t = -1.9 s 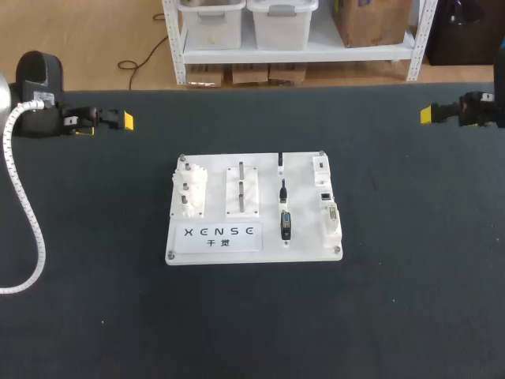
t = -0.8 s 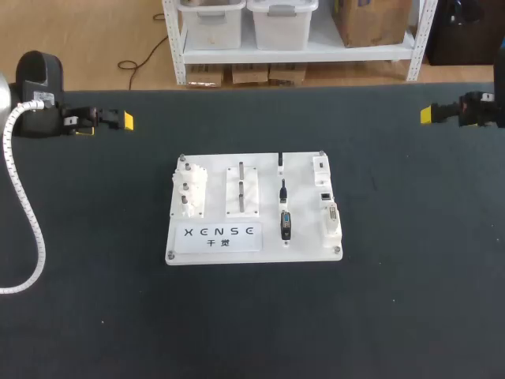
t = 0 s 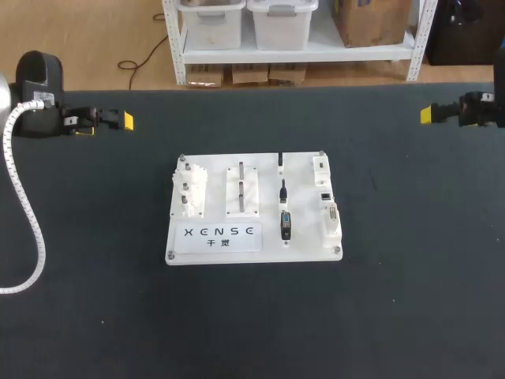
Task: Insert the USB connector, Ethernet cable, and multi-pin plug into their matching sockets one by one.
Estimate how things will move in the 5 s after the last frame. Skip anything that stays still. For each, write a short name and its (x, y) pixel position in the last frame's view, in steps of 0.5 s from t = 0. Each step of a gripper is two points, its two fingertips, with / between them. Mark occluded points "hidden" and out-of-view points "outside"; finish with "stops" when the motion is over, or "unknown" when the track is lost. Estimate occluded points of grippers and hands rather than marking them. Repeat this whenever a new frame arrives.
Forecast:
robot's right gripper: (424, 119)/(459, 121) (424, 119)/(459, 121) (400, 103)/(437, 103) (328, 108)/(374, 109) (277, 138)/(323, 135) (267, 151)/(312, 150) (270, 152)/(315, 153) (271, 157)/(315, 158) (264, 164)/(303, 162) (271, 163)/(291, 161) (273, 162)/(290, 160)

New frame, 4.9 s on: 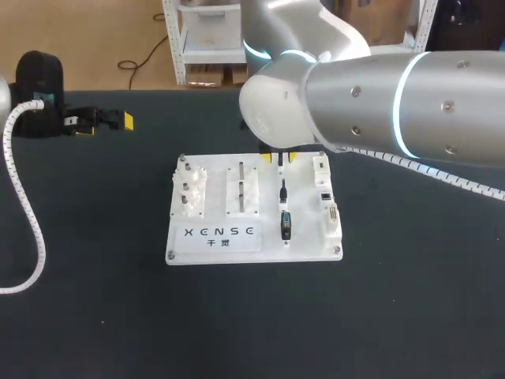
small black USB connector: (280, 159) (280, 159) (280, 159) (282, 159) (282, 157) (289, 154) (306, 154) (321, 154) (324, 157) stops
robot's right gripper: (273, 161)/(290, 160) (275, 163)/(289, 162) (278, 165)/(288, 164) (282, 164)/(286, 164) (282, 164)/(286, 163) (283, 147)/(288, 147) (312, 152)/(317, 152) (321, 157)/(326, 157) stops

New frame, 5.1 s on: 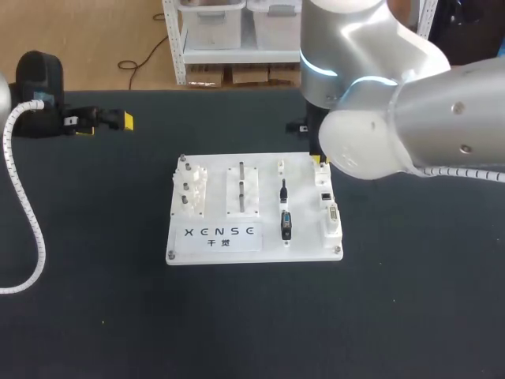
robot's right gripper: (322, 160)/(327, 160) (322, 162)/(327, 162) (323, 163)/(327, 163) (323, 165)/(328, 165) (321, 166)/(330, 166) (285, 155)/(327, 157) (269, 182)/(316, 181) (279, 193)/(308, 192) (278, 197)/(298, 195) (281, 197)/(291, 196) (281, 195)/(289, 194)

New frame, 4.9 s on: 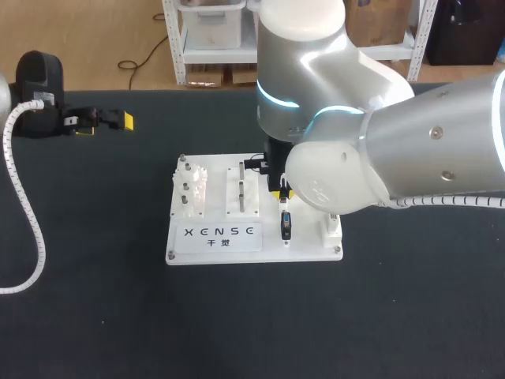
black Ethernet plug: (283, 191) (298, 185) (314, 183) (326, 186) (329, 186) (327, 187) (327, 189) (327, 191) (326, 191) hidden hidden
robot's right gripper: (282, 196)/(289, 195) (287, 185)/(295, 185) (313, 189)/(321, 189) (324, 190)/(331, 190) (327, 189)/(334, 189) (326, 190)/(333, 191) (326, 194)/(334, 194) (325, 194)/(334, 195) (286, 188)/(329, 188) (268, 209)/(317, 206) (267, 219)/(310, 217)

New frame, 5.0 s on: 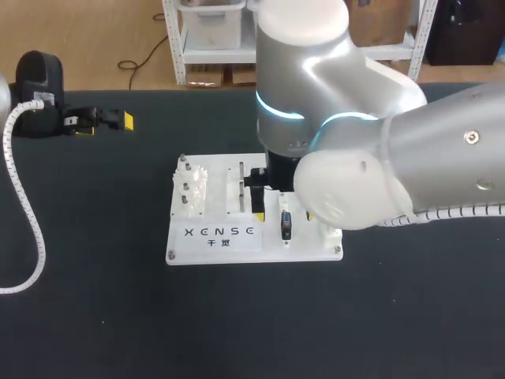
black and blue multi-pin plug: (286, 226) (286, 226) (286, 226) (286, 226) (286, 226) (288, 222) (308, 209) (326, 201) (336, 204) stops
robot's right gripper: (267, 219)/(310, 217) (278, 226)/(299, 225) (277, 229)/(296, 228) (281, 229)/(296, 228) (285, 228)/(294, 228) (285, 225)/(294, 225) (298, 209)/(308, 208) (326, 203)/(335, 203) (334, 205)/(343, 205) stops

